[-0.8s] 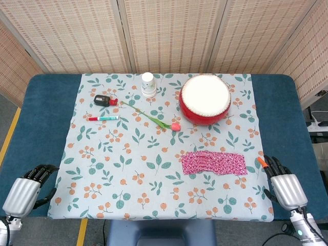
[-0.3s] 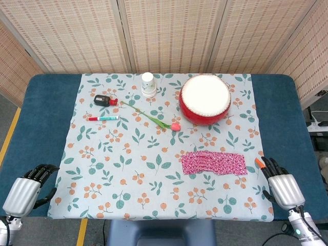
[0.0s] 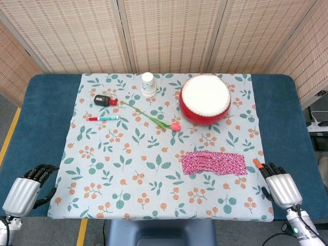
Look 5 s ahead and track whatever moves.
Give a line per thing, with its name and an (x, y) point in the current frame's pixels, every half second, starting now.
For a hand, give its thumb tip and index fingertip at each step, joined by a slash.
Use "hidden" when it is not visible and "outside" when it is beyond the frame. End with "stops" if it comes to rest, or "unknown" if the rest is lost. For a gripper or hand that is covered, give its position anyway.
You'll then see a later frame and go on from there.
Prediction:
pink patterned playing card: (239, 165) (239, 165) (239, 165) (239, 164) (245, 169) (251, 177) (257, 189) (258, 192) stops
right robot hand: (262, 188)/(254, 159) (261, 184)/(250, 162) (250, 186)/(239, 166) (250, 185)/(239, 166) (255, 189)/(244, 170) (259, 194)/(251, 178) (260, 197)/(253, 185) (253, 190)/(244, 173) (249, 184)/(237, 164) (247, 182)/(237, 163) (249, 181)/(239, 162)

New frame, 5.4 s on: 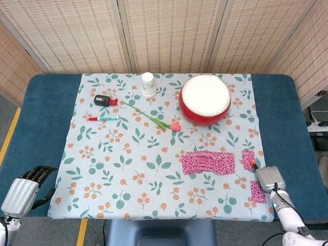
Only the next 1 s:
pink patterned playing card: (249, 160) (257, 165) (257, 165)
right robot hand: (259, 180)/(250, 160) (264, 181)/(259, 165) (262, 178)/(255, 153)

